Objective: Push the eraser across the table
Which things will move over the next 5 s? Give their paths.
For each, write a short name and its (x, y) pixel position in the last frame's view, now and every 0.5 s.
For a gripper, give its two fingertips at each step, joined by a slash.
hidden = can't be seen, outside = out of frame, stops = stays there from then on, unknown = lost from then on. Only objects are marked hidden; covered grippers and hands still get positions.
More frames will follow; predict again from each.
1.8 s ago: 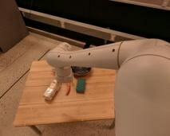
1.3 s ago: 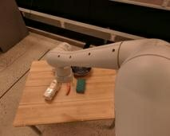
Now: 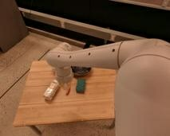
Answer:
robot's right gripper: (66, 89)/(68, 89) (71, 81)/(72, 81) (72, 78)/(73, 78) (65, 74)/(66, 74) (61, 76)/(62, 76) (65, 72)/(66, 72) (64, 74)/(65, 74) (66, 74)/(67, 74) (63, 77)/(64, 77) (64, 71)/(65, 71) (64, 72)/(65, 72)

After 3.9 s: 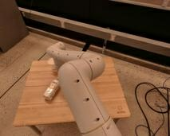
black eraser: hidden hidden (65, 69) (65, 69) hidden hidden (62, 65) stops
robot's right gripper: (63, 77)/(64, 77) (64, 72)/(65, 72) (64, 72)/(65, 72) (62, 74)/(63, 74) (63, 76)/(64, 76) (71, 70)/(72, 70) (66, 66)/(67, 65) (64, 65)/(65, 65) (61, 61)/(62, 61) (61, 62)/(62, 62) (61, 66)/(62, 66)

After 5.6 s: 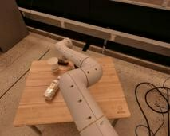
black eraser: (63, 62) (63, 62) (63, 62) hidden (61, 62) (60, 61) (59, 60) (59, 60) (59, 60) hidden hidden
robot's right gripper: (68, 61)/(69, 61) (66, 60)/(67, 60) (57, 67)/(58, 67) (65, 72)/(65, 72) (67, 66)/(68, 66) (65, 61)/(65, 61) (67, 58)/(67, 57) (61, 61)/(62, 61) (64, 62)/(65, 62) (61, 64)/(61, 64) (63, 59)/(64, 59)

